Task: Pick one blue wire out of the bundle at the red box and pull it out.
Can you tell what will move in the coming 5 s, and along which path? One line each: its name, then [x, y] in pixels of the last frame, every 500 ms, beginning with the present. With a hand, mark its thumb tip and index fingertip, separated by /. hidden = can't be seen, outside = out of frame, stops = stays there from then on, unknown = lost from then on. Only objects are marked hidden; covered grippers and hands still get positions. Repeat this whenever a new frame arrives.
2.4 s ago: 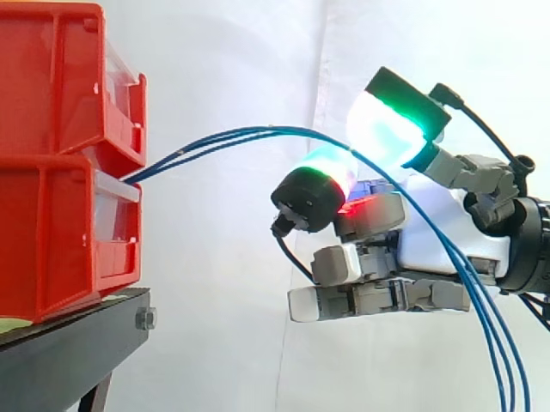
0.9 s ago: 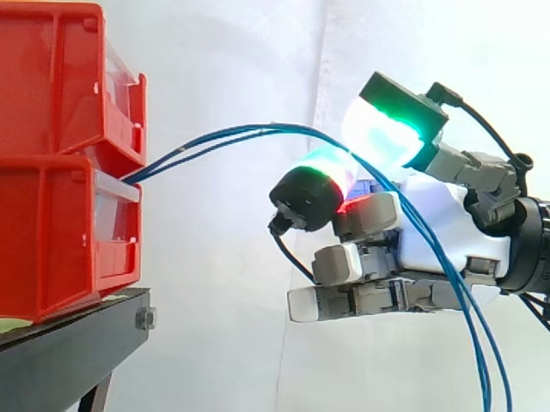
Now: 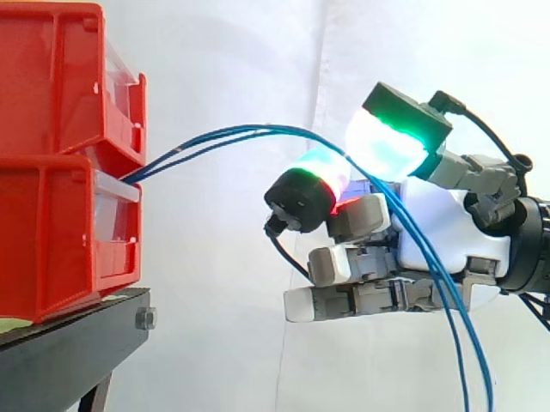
blue wire: [365, 175] [367, 175] [368, 174] [379, 168] [384, 164] [387, 164] [382, 157] [386, 163] [378, 159] [365, 148] [359, 150]
blue wire: [371, 179] [373, 179] [372, 176] [382, 170] [388, 166] [392, 166] [386, 158] [388, 163] [384, 163] [372, 153] [365, 155]
blue wire: [373, 179] [377, 179] [377, 178] [387, 173] [387, 165] [382, 158] [389, 158] [387, 158] [382, 158] [375, 154] [368, 156]
five-fingered robot hand: [356, 153]/[333, 154] [356, 150]/[331, 154] [358, 151]/[333, 152] [364, 141]/[343, 149] [363, 137]/[350, 146] [366, 135]/[353, 145] [358, 126]/[355, 142] [360, 130]/[356, 144] [358, 131]/[355, 145] [353, 128]/[349, 141] [346, 131]/[340, 142]

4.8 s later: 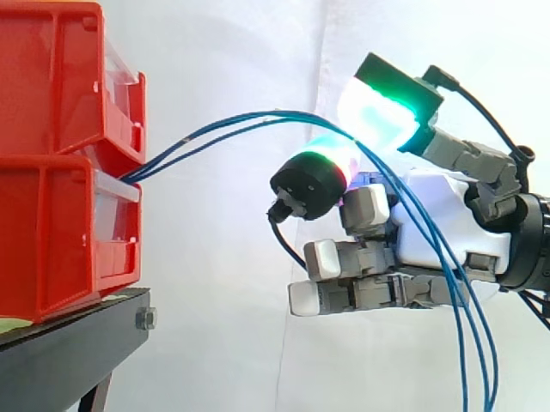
blue wire: [357, 144] [361, 159] [362, 171] [359, 169] [367, 163] [360, 158] [364, 161] [355, 151] [347, 141] [351, 143] [356, 144]
blue wire: [364, 149] [367, 163] [367, 173] [365, 172] [373, 167] [366, 161] [371, 165] [360, 155] [349, 144] [354, 145] [360, 147]
blue wire: [367, 150] [370, 165] [372, 176] [370, 175] [377, 168] [367, 162] [374, 166] [362, 156] [352, 145] [358, 147] [366, 150]
five-fingered robot hand: [348, 128]/[343, 138] [343, 136]/[337, 147] [337, 139]/[330, 154] [337, 126]/[325, 150] [356, 117]/[331, 144] [342, 132]/[329, 141] [348, 109]/[330, 142] [351, 131]/[334, 138] [349, 138]/[335, 134] [348, 133]/[336, 133] [350, 129]/[338, 131]

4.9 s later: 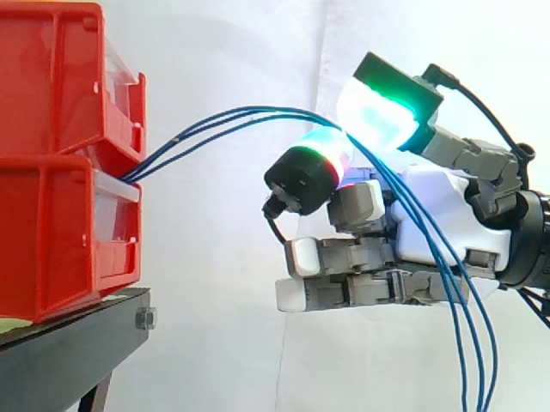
blue wire: [356, 146] [355, 137] [364, 162] [363, 164] stops
blue wire: [361, 148] [357, 139] [366, 132] [365, 135] stops
blue wire: [366, 150] [367, 149] [374, 137] [376, 143] [374, 143] [376, 143] stops
five-fingered robot hand: [347, 128]/[337, 131] [359, 133]/[340, 130] [364, 134]/[347, 123] [354, 113]/[346, 124] [348, 112]/[346, 125] [346, 110]/[348, 125] [343, 108]/[349, 125] [347, 109]/[350, 126] [351, 108]/[350, 127] [350, 106]/[351, 128] [349, 111]/[351, 129]

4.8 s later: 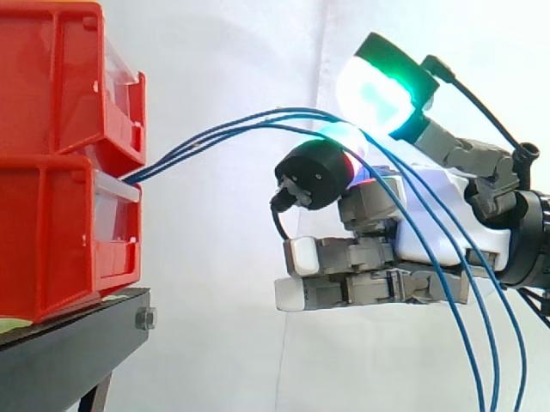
blue wire: [370, 140] [363, 137] [368, 140] [370, 141] [370, 141] [370, 141] [373, 140] [376, 140] [369, 138] [364, 141] [365, 150]
five-fingered robot hand: [345, 106]/[352, 129] [353, 118]/[351, 130] [345, 106]/[351, 130] [341, 99]/[352, 130] [340, 95]/[353, 131] [339, 92]/[353, 131] [348, 100]/[354, 131] [357, 108]/[356, 131] [357, 115]/[356, 130] [350, 117]/[348, 131] [345, 121]/[346, 136]

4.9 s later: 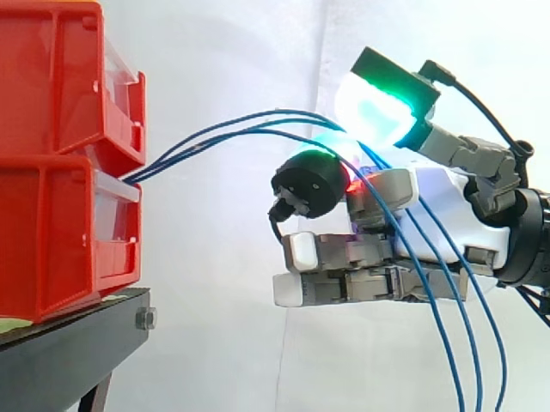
blue wire: [359, 174] [361, 177] [359, 175] [362, 176] [359, 173] [363, 176] [203, 266] [221, 264] [220, 265] stops
five-fingered robot hand: [345, 121]/[346, 136] [343, 120]/[346, 136] [359, 121]/[346, 137] [342, 112]/[347, 136] [353, 125]/[347, 137] [344, 100]/[348, 136] [343, 114]/[352, 135] [347, 117]/[352, 135] [350, 122]/[347, 134] [351, 125]/[340, 134] [345, 121]/[330, 133]

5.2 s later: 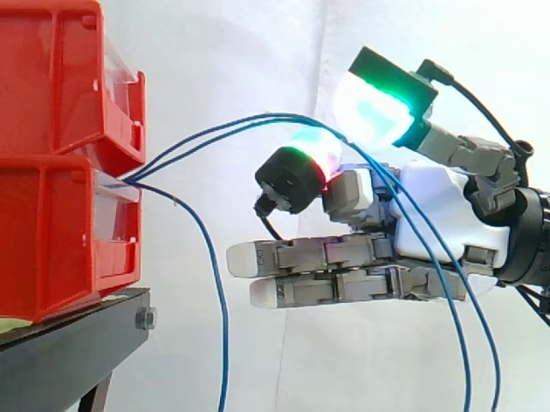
blue wire: [359, 151] [366, 148] [357, 140] [363, 139] [370, 137] [374, 138] [369, 143] [363, 148] [372, 149] [376, 151] [374, 146]
blue wire: [368, 157] [376, 154] [374, 152] [377, 148] [379, 145] [381, 143] [378, 150] [376, 156] [375, 151] [380, 153] [381, 151]
five-fingered robot hand: [343, 120]/[326, 132] [344, 119]/[337, 130] [355, 124]/[341, 129] [354, 118]/[345, 127] [353, 112]/[348, 126] [350, 108]/[349, 124] [340, 110]/[339, 124] [330, 112]/[329, 123] [334, 105]/[338, 124] [334, 106]/[345, 127] [340, 102]/[349, 125]

